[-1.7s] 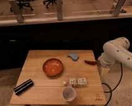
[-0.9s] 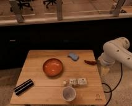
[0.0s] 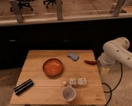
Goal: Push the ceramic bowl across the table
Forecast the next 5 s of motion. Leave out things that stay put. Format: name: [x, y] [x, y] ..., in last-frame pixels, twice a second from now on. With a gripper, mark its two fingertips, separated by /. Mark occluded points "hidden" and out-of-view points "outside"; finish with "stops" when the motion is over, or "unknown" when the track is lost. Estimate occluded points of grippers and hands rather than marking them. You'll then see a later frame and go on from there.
robot's right gripper: [102, 76]/[99, 61] [102, 76]/[99, 61] [102, 76]/[99, 61] [102, 76]/[99, 61] [102, 76]/[99, 61] [98, 75]/[94, 61] [95, 74]/[91, 60] [91, 73]/[87, 59] [88, 72]/[83, 58] [84, 71]/[78, 58] [80, 70]/[75, 57]

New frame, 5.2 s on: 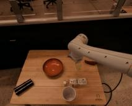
robot's right gripper: [78, 70]/[73, 58] [76, 71]/[70, 59] [74, 72]/[68, 60] [73, 72]/[66, 61] [72, 73]/[65, 61] [71, 72]/[65, 62] [70, 71]/[65, 63] [69, 71]/[65, 64] [68, 69]/[66, 66] [68, 69]/[68, 68] [68, 70]/[67, 69]

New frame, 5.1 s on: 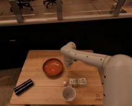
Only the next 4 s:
robot's right gripper: [68, 70]/[67, 69] [65, 71]/[65, 70] [64, 72]/[64, 71] [65, 72]/[65, 72] [63, 73]/[63, 72] [62, 74]/[62, 73] stops

